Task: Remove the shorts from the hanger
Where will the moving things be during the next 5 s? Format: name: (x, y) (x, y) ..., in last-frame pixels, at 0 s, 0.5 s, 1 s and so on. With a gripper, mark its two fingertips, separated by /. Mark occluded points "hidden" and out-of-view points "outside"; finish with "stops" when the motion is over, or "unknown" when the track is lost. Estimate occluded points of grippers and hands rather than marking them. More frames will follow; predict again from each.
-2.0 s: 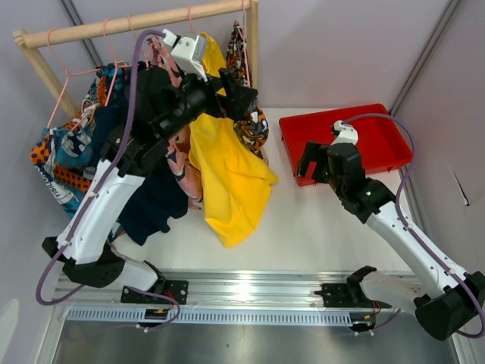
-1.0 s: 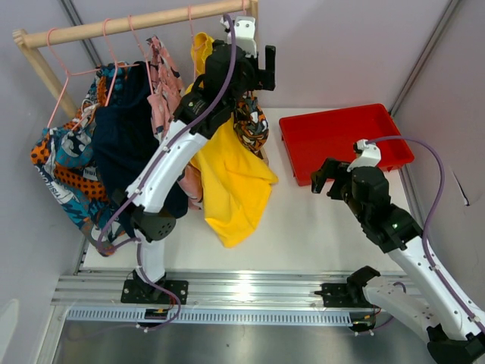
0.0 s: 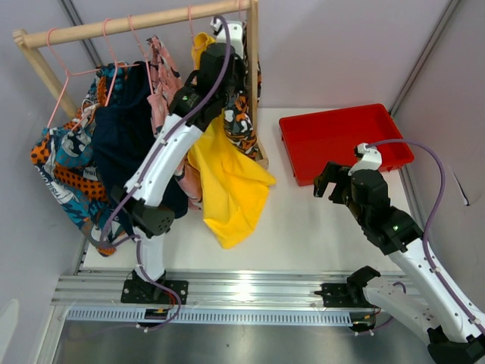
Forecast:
orange camouflage shorts: (242, 100) (221, 115) (218, 153) (237, 181) (252, 184) (275, 177) (262, 203) (318, 143) (347, 118) (343, 132) (339, 136)
yellow shorts: (224, 157) (209, 158) (208, 148) (211, 147) (212, 146) (213, 146) (217, 147) (222, 151) stops
pink wire hanger: (239, 55) (209, 62) (182, 113) (206, 122) (212, 125) (209, 125) (199, 91) (205, 98) (220, 112) (228, 94) (201, 106)
robot's left gripper: (239, 71)/(239, 71) (210, 74)/(210, 74) (182, 140)/(182, 140) (196, 154)/(196, 154) (199, 157)/(199, 157) (194, 172)/(194, 172) (194, 145)/(194, 145) (208, 128)/(208, 128) (208, 151)/(208, 151) (223, 119)/(223, 119) (187, 137)/(187, 137)
robot's right gripper: (315, 179)/(343, 182) (312, 176)/(339, 178) (296, 137)/(322, 125) (295, 129)/(312, 117) (322, 115)/(322, 115) (356, 104)/(356, 104) (318, 139)/(318, 139) (339, 77)/(339, 77) (387, 17)/(387, 17) (335, 128)/(356, 140) (338, 132)/(359, 143)

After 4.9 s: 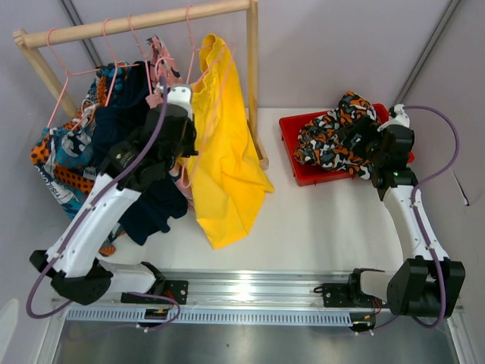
yellow shorts: (223, 152) (223, 152) (223, 152) (221, 152) (221, 152) (221, 152) (221, 152) (220, 150) (216, 147) (198, 161) (193, 200)
pink wire hanger: (199, 110) (217, 74) (224, 55) (220, 53) (223, 62) (217, 68) (215, 67) (215, 67) (214, 67) (216, 67) (222, 66)
pink wire hanger: (194, 71) (194, 71) (194, 71) (194, 71) (194, 71) (194, 71) (194, 71) (191, 70) (184, 66) (168, 102) (180, 158)
robot's left gripper: (190, 138)/(190, 138) (205, 109)/(205, 109) (222, 71)/(222, 71) (223, 62)/(226, 62) (226, 74)/(246, 76) (183, 66)/(217, 70) (181, 76)/(211, 76) (184, 71)/(193, 70) (190, 71)/(190, 71) (162, 73)/(162, 73) (180, 172)/(180, 172)
robot's right gripper: (339, 132)/(359, 143) (335, 140)/(356, 151) (334, 146)/(354, 156) (325, 152)/(346, 160) (320, 155)/(341, 163) (319, 156)/(340, 164) (318, 159)/(340, 167) (319, 162)/(340, 170) (319, 162)/(341, 169) (320, 161)/(341, 168) (303, 153)/(321, 145)

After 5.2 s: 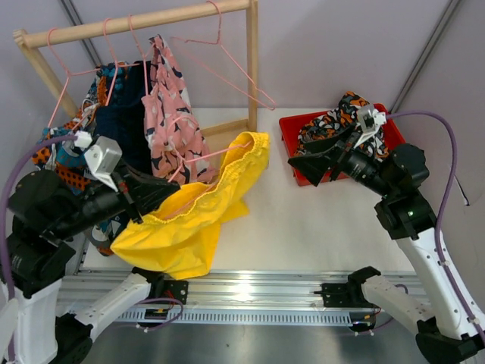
yellow shorts: (193, 215) (213, 211) (225, 198) (246, 196) (261, 198) (313, 111) (329, 117) (332, 130) stops
pink wire hanger: (188, 176) (192, 167) (197, 151) (190, 118) (168, 105) (170, 140) (178, 96) (185, 60) (185, 63) (198, 64) (201, 65)
robot's left gripper: (181, 183)/(181, 183) (186, 168)/(186, 168) (186, 172)/(186, 172) (190, 170)/(190, 170) (183, 122)/(183, 122) (172, 159)/(172, 159) (191, 123)/(191, 123) (193, 67)/(193, 67) (186, 57)/(186, 57) (201, 62)/(201, 62) (202, 63)/(202, 63)
robot's right gripper: (290, 158)/(304, 144) (274, 169)/(287, 153) (279, 138)/(279, 138) (328, 109)/(328, 109) (261, 167)/(261, 167) outside (336, 102)/(336, 102) (332, 134)/(332, 134) (329, 139)/(329, 139) (330, 145)/(330, 145) (332, 112)/(354, 122)

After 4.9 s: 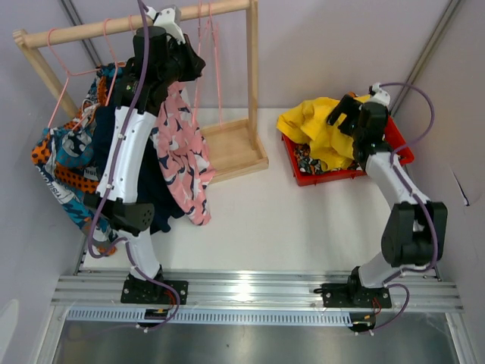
pink patterned shorts: (180, 136) (180, 136) (180, 136) (180, 136) (180, 136) (180, 136) (179, 136) (173, 133) (180, 192) (205, 208) (223, 227)
pink wire hanger: (200, 64) (205, 65) (202, 66) (204, 67) (202, 67) (202, 67) (202, 67) (202, 67) (216, 65) (205, 65) (216, 65)
pink wire hanger: (149, 77) (149, 77) (149, 77) (149, 77) (149, 77) (149, 77) (150, 76) (140, 69) (174, 152) (195, 177) (197, 175)
robot's left gripper: (203, 63)/(203, 63) (190, 76)/(212, 72) (152, 81)/(183, 79) (138, 82)/(172, 77) (138, 82)/(168, 76) (146, 80)/(166, 76) (155, 79)/(155, 79) (147, 71)/(147, 71) (174, 166)/(174, 166) (196, 192)/(196, 192) (196, 187)/(196, 187)
robot's right gripper: (331, 113)/(353, 123) (337, 129)/(362, 141) (329, 129)/(353, 139) (315, 139)/(341, 148) (319, 145)/(345, 153) (319, 150)/(345, 158) (323, 154)/(349, 163) (323, 154)/(349, 163) (296, 153)/(315, 145) (296, 164)/(310, 147) (282, 161)/(293, 146)

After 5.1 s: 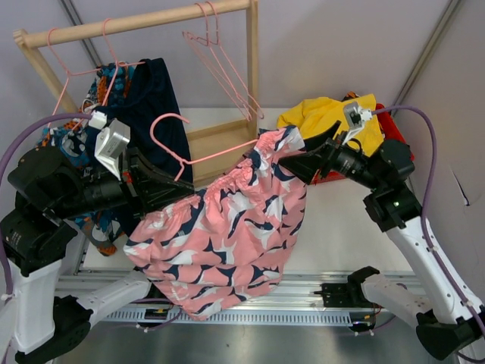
pink patterned shorts: (224, 229) (245, 199) (251, 203) (257, 219) (333, 123) (341, 136) (340, 142) stops
pink wire hanger: (224, 64) (216, 65) (215, 65) (216, 65) (211, 65) (216, 65) (216, 65) (219, 65) (218, 65) (227, 63) (218, 63)
pink wire hanger: (217, 65) (208, 67) (204, 67) (205, 67) (201, 67) (206, 67) (206, 67) (209, 67) (210, 66) (223, 64) (213, 64)
pink wire hanger: (197, 174) (205, 166) (212, 158) (212, 137) (159, 142) (153, 126) (167, 80) (184, 62) (195, 67) (187, 69) (198, 67)
robot's left gripper: (196, 187)/(196, 187) (199, 181)/(199, 181) (202, 175)/(202, 175) (206, 142)/(206, 142) (167, 154)/(167, 154) (151, 137)/(151, 137) (168, 82)/(168, 82) (189, 49)/(189, 49) (199, 67)/(200, 67) (163, 76)/(195, 77) (92, 78)/(132, 73)
robot's right gripper: (280, 159)/(290, 145) (316, 127)/(316, 127) (327, 131)/(327, 131) (269, 159)/(269, 159) (376, 9)/(376, 9) (351, 62)/(380, 69) (332, 138)/(355, 147) (326, 152)/(349, 160) (327, 155)/(349, 162) (329, 148)/(351, 156) (324, 154)/(347, 161)

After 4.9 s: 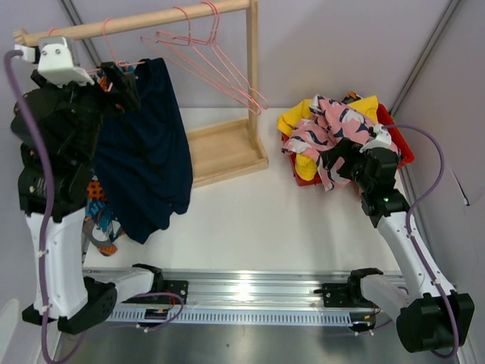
navy shorts: (143, 152) (143, 152) (145, 149) (148, 148) (147, 153) (152, 149) (168, 140) (170, 140) (171, 135) (163, 130) (154, 168)
pink wire hanger: (199, 67) (190, 70) (192, 70) (190, 70) (191, 74) (192, 71) (189, 70) (195, 68) stops
pink wire hanger: (114, 82) (114, 82) (121, 80) (134, 74) (135, 81) (141, 76) (149, 74) (152, 74) (151, 68) (142, 61) (139, 121)
robot's left gripper: (93, 77)/(133, 73) (83, 91)/(118, 82) (113, 95)/(129, 91) (124, 77)/(135, 75) (124, 80)/(136, 78) (134, 78)/(145, 76) (137, 68)/(159, 65) (145, 71)/(160, 70) (160, 73)/(160, 73) (142, 61)/(142, 61) (144, 131)/(144, 131)
robot's right gripper: (323, 153)/(346, 160) (323, 156)/(347, 163) (323, 165)/(346, 171) (323, 166)/(346, 172) (325, 164)/(348, 170) (327, 161)/(351, 166) (326, 162)/(350, 168) (326, 163)/(350, 169) (326, 165)/(349, 171) (325, 165)/(349, 171) (308, 157)/(326, 153)

